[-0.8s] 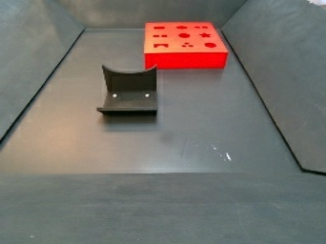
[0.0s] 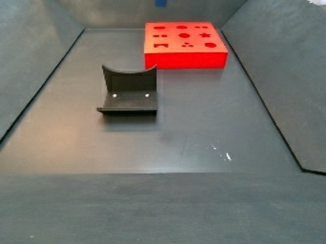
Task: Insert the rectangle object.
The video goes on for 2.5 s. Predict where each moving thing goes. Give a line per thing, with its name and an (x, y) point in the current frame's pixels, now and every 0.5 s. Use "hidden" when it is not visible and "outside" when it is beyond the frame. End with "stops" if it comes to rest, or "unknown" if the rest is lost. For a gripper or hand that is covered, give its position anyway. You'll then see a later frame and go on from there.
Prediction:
blue rectangular peg: (161, 3) (161, 5) (161, 8) (162, 12) (162, 14) (159, 15)

